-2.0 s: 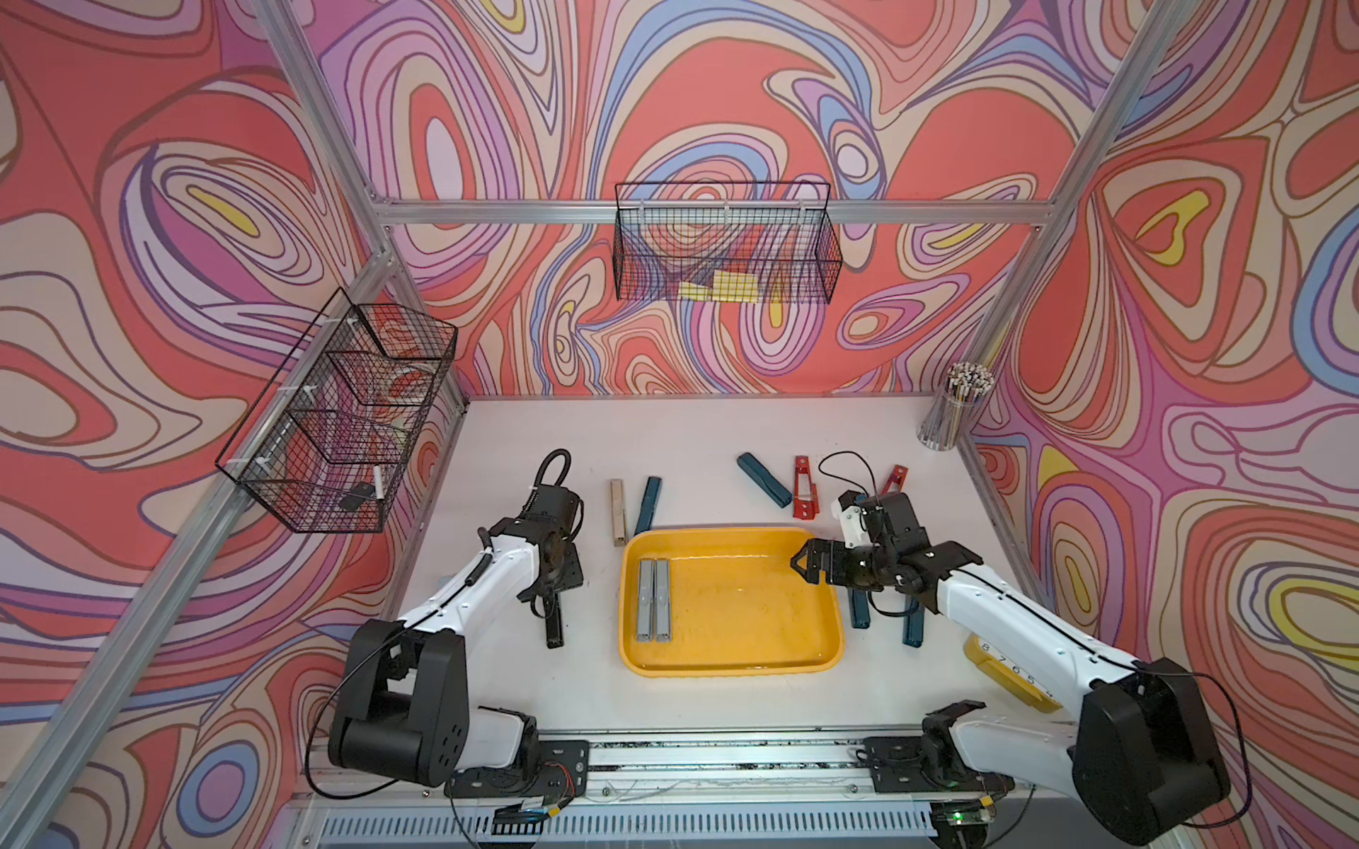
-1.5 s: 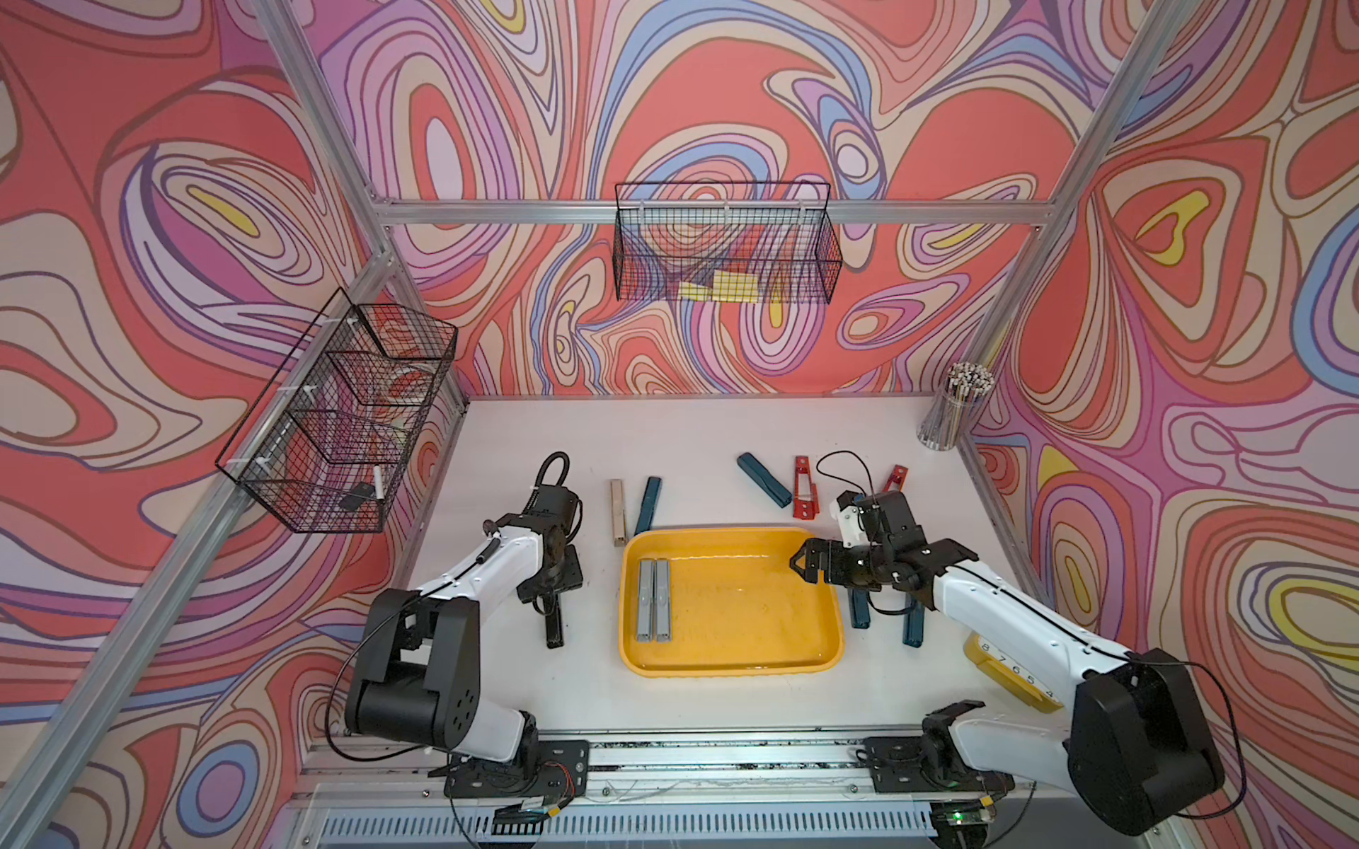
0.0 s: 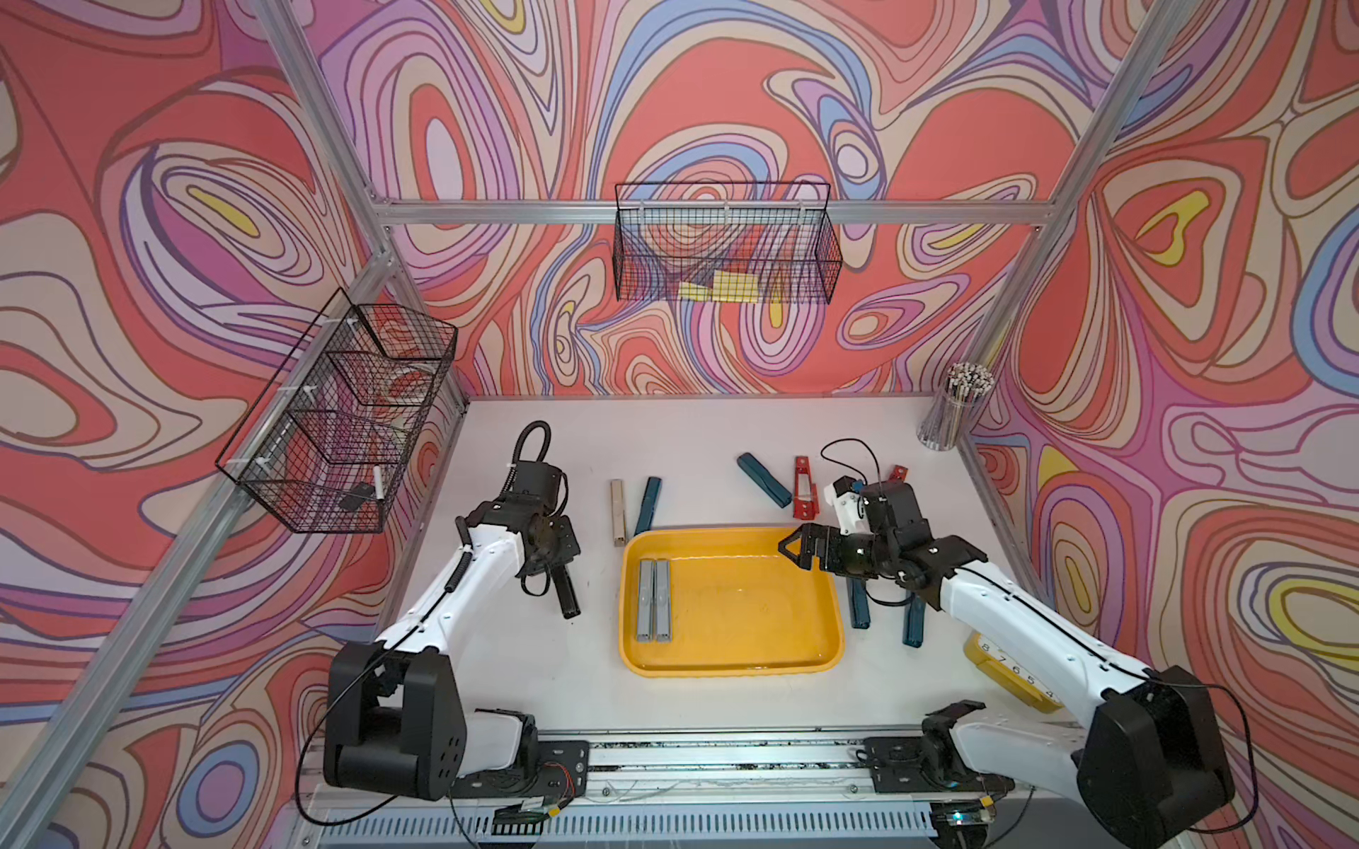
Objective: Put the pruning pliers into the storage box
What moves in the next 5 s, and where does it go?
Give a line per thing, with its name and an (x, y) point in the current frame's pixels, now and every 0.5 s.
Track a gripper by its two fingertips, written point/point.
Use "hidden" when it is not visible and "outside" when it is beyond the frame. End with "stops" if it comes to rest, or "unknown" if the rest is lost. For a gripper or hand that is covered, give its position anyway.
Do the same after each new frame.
black bar-shaped tool: (561, 579) (603, 562) (665, 579) (686, 582) (690, 583) (691, 585) (685, 589) (678, 596) stops
robot's left gripper: (548, 558)/(563, 552) (596, 537)/(611, 533) (660, 555)/(675, 554) (682, 556)/(697, 555) (689, 559)/(703, 559) (688, 561)/(703, 561) (682, 565)/(696, 565) (672, 572)/(686, 573) stops
robot's right gripper: (780, 547)/(819, 555) (759, 547)/(795, 556) (785, 564)/(827, 574) (807, 571)/(839, 578) (814, 582)/(836, 587) stops

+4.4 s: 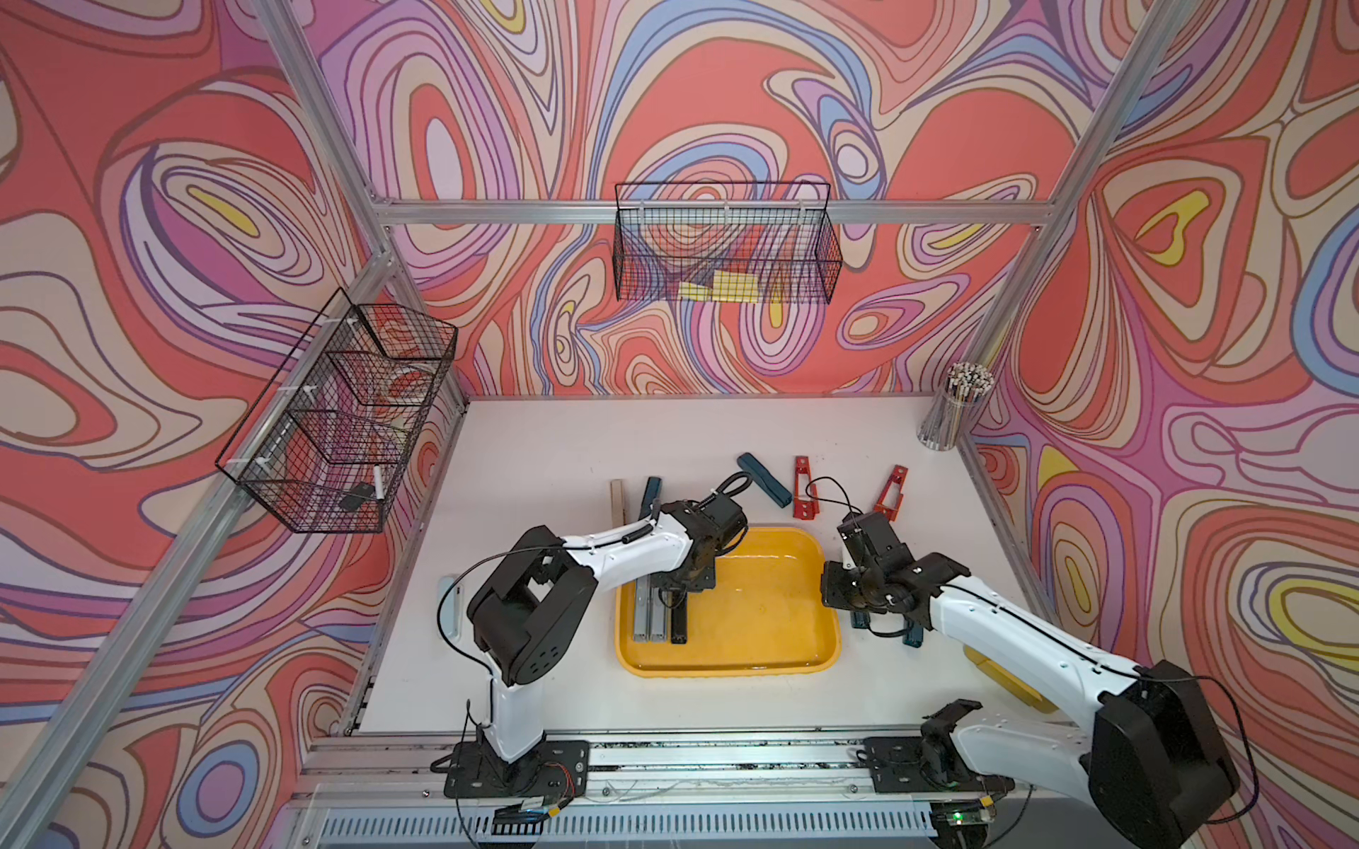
robot's left gripper: (673, 580)/(688, 581) (670, 580)/(688, 581) (667, 578)/(687, 579) (683, 560)/(690, 560) (706, 573)/(708, 573) (704, 581)/(705, 581) (696, 583)/(698, 583) (688, 590)/(689, 590) (675, 591)/(677, 591) (687, 576)/(700, 576) (672, 551)/(688, 552)

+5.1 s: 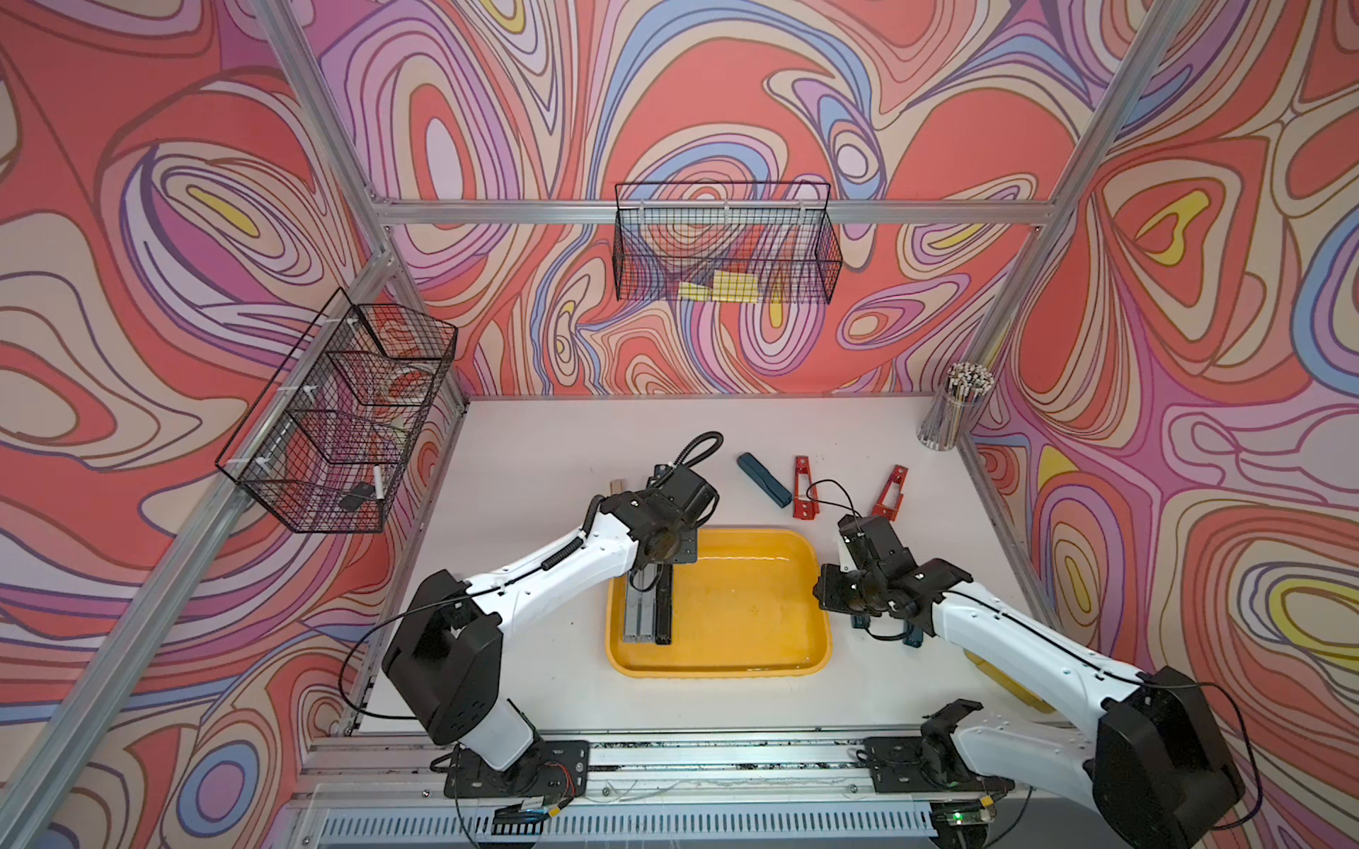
beige bar-shaped tool: (618, 512) hidden (618, 512) (618, 512) (618, 512) (618, 512) (618, 512) (615, 511) (607, 498) (620, 518) (635, 556)
robot's left gripper: (663, 543)/(679, 543) (617, 521)/(631, 520) (607, 509)/(626, 507) (607, 498)/(629, 496) (605, 499)/(627, 497) (610, 496)/(631, 494) (609, 500)/(626, 497) (612, 499)/(624, 498) (599, 482)/(611, 481) (612, 493)/(626, 491) (629, 532)/(643, 531)

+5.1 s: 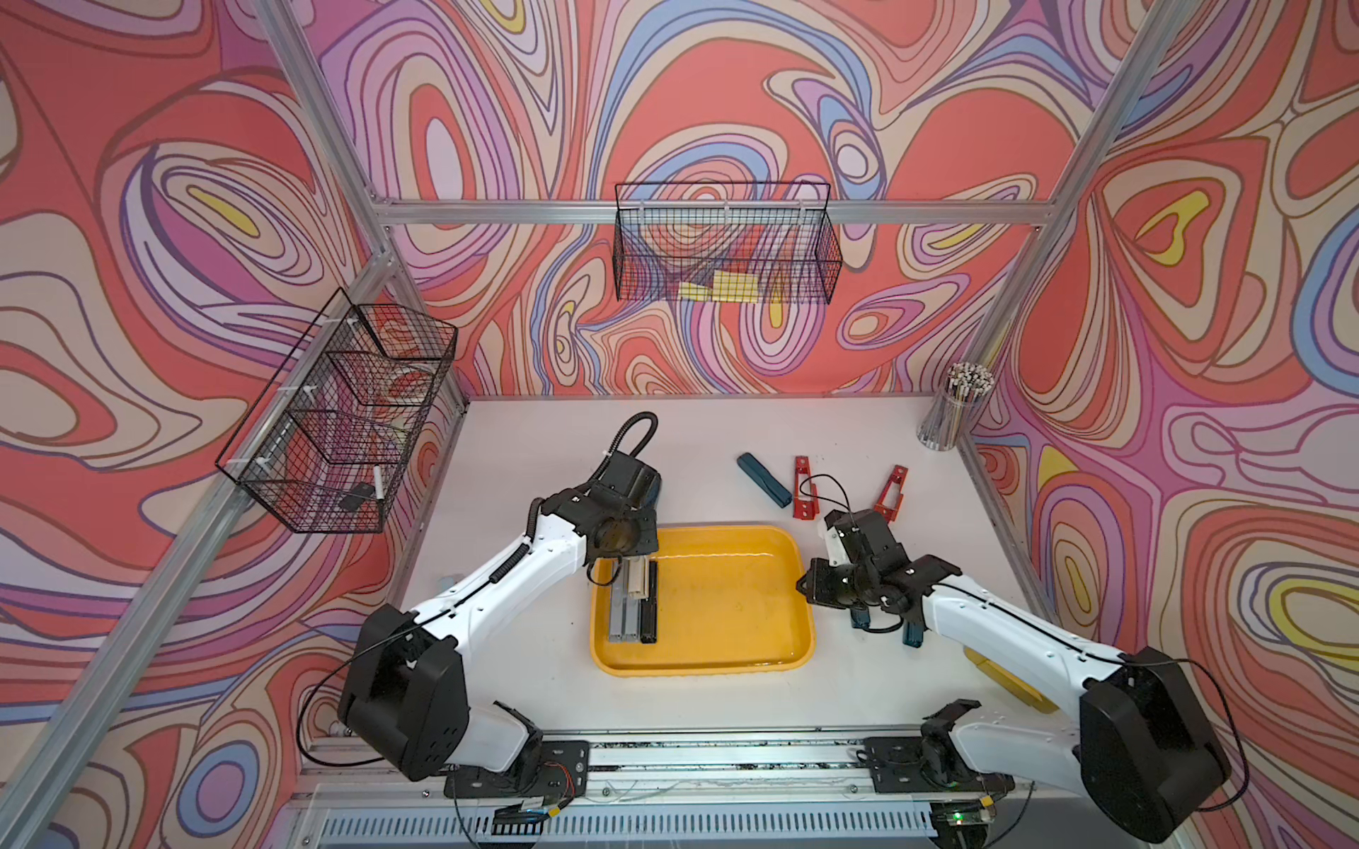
beige bar-shaped tool: (637, 565) (662, 572) (672, 577) (676, 587) (671, 605) stops
robot's left gripper: (633, 538)/(647, 536) (661, 551)/(675, 550) (669, 554)/(683, 554) (669, 565)/(684, 564) (665, 582)/(678, 582) (664, 586)/(677, 585) (662, 589)/(676, 589) (662, 588)/(675, 588) (660, 588)/(679, 587) (661, 581)/(681, 581) (678, 575)/(679, 575)

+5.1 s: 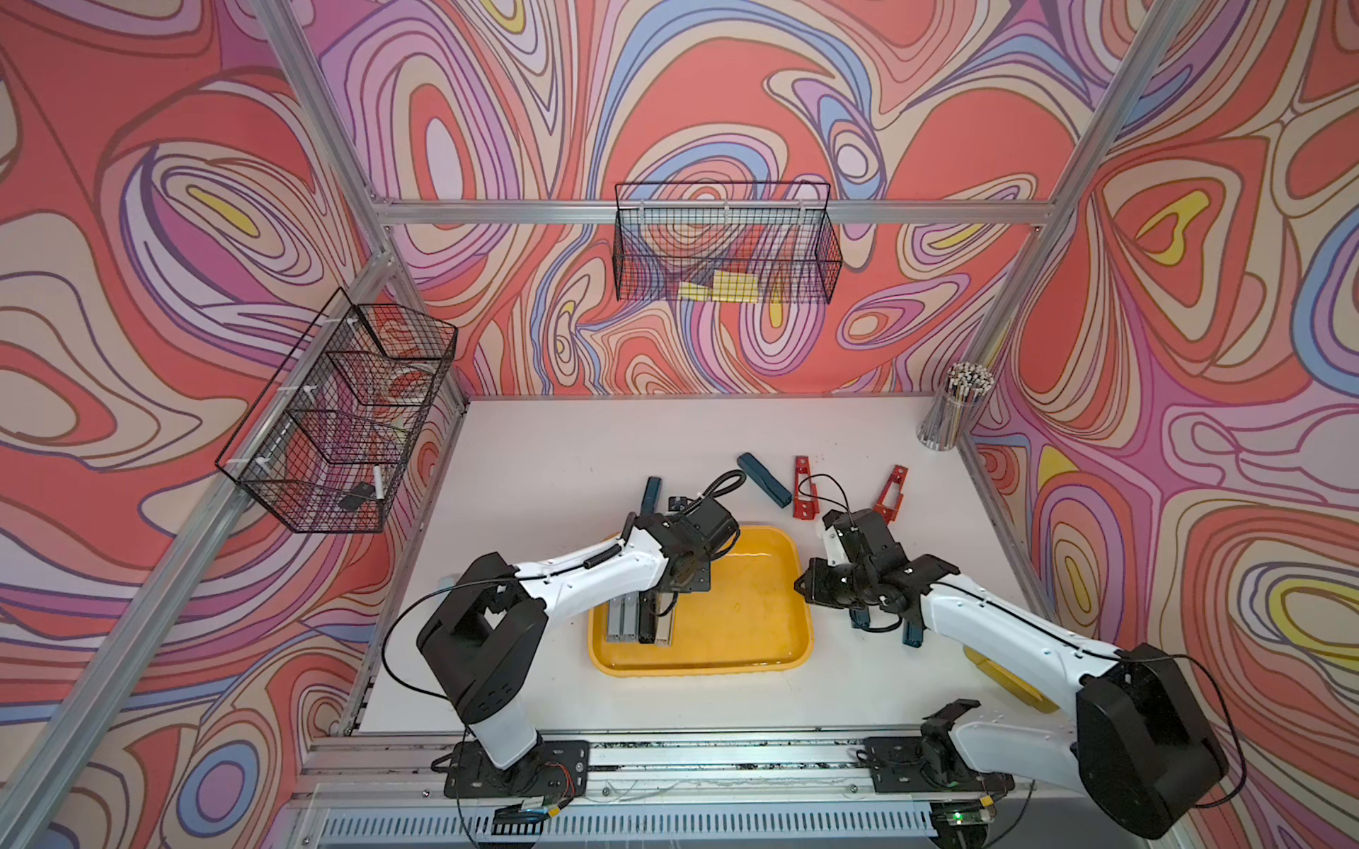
robot's left gripper: (679, 576)/(681, 576) (689, 591)/(691, 591) (686, 588)/(687, 588) (683, 587)/(684, 587) (676, 591)/(677, 590) (672, 592)/(673, 592) (682, 575)/(693, 575) (678, 505)/(701, 505) (655, 483)/(678, 486) (646, 479)/(668, 481) (640, 481)/(663, 484)

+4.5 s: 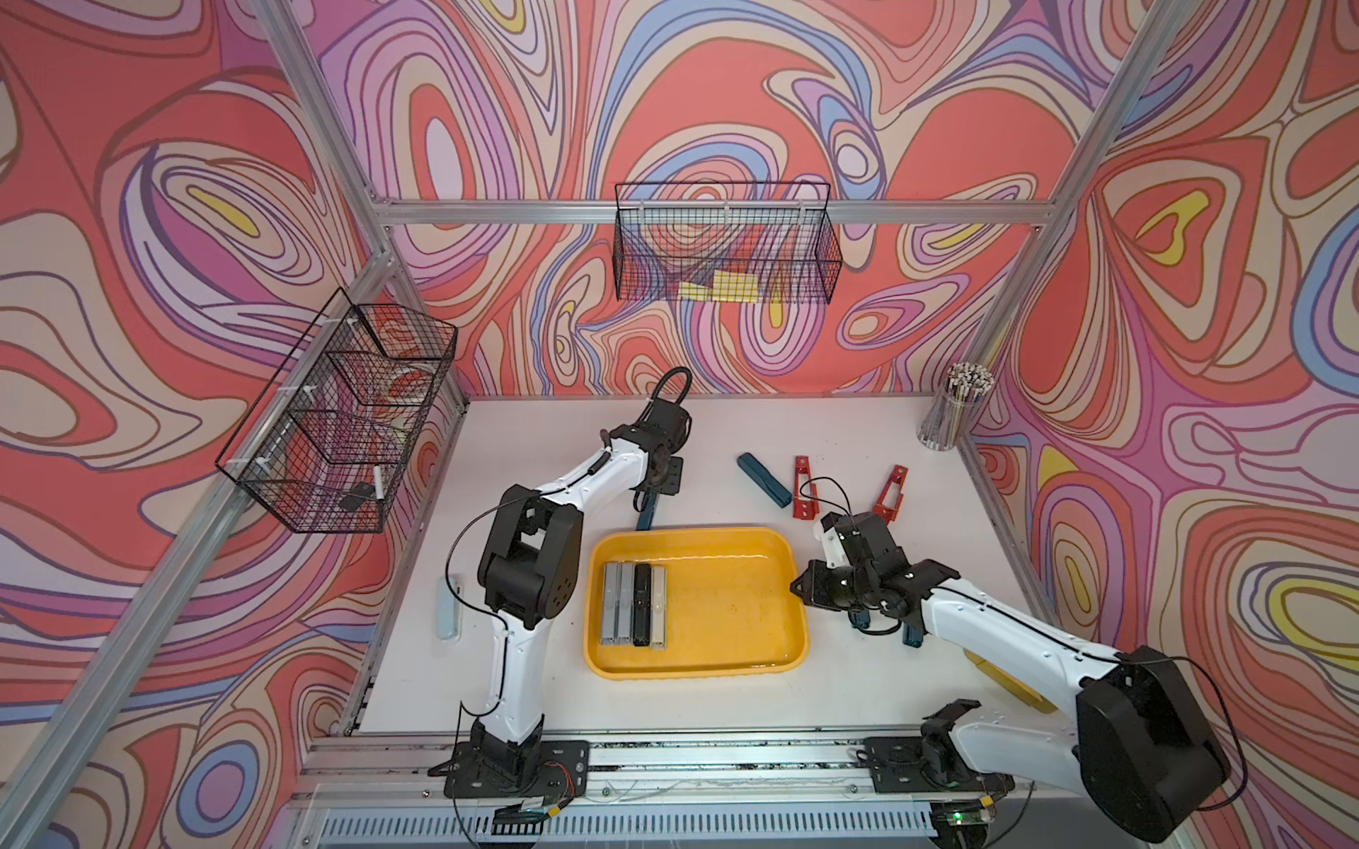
yellow storage tray: (696, 601) (695, 601) (694, 601) (694, 601) (694, 601) (692, 599) (683, 589) (681, 582) stops
black bar-shaped tool: (641, 605) (641, 605) (641, 605) (641, 605) (641, 605) (637, 603) (630, 595) (628, 589) stops
beige bar-shaped tool: (658, 605) (658, 605) (658, 605) (658, 605) (658, 605) (654, 603) (647, 595) (645, 589) stops
teal bar-shaped tool: (648, 505) (648, 505) (648, 505) (647, 505) (641, 503) (637, 490) (643, 528) (654, 562) (663, 578) stops
robot's left gripper: (646, 479)/(668, 481) (640, 481)/(663, 484) (640, 493)/(661, 496) (645, 494)/(656, 495) (638, 492)/(650, 494) (634, 465)/(648, 465) (640, 502)/(655, 502) (648, 537)/(663, 536) (652, 548)/(666, 545) (656, 558)/(670, 556) (656, 563)/(670, 561)
robot's right gripper: (792, 588)/(796, 589) (793, 590)/(796, 591) (792, 590)/(796, 591) (792, 590)/(796, 591) (792, 590)/(796, 591) (786, 581)/(789, 582) (775, 565)/(779, 566) (772, 558)/(776, 558) (766, 548)/(770, 549) stops

